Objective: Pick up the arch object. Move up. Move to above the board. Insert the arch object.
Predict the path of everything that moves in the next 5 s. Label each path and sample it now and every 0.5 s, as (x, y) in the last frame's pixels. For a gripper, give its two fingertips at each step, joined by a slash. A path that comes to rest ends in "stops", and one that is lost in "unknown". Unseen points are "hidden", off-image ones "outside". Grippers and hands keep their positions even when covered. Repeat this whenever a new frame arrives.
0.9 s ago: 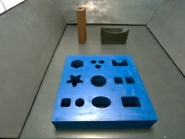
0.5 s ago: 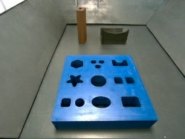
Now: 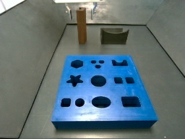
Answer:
brown arch-shaped peg: (82, 26) (81, 26) (80, 26) (80, 25) (79, 18) (79, 6) (78, 0) (76, 0) (78, 0) (80, 0) (86, 0)
gripper: (92, 19)/(73, 20) (87, 20)/(78, 20) (86, 20)/(78, 20) (85, 20)/(77, 20) (85, 10)/(76, 10) outside outside outside outside outside outside

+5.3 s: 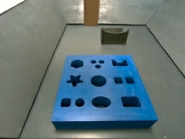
brown arch-shaped peg: (92, 1) (103, 2) (113, 8) (115, 12) (117, 15) (123, 18) (130, 25) (128, 32) (127, 35) (126, 38) (125, 42)
gripper: outside outside outside outside outside (130, 5)/(126, 2) (136, 18)/(133, 14) (134, 27)/(131, 23) (130, 30)/(128, 25) (133, 32)/(130, 27) (131, 35)/(128, 30)

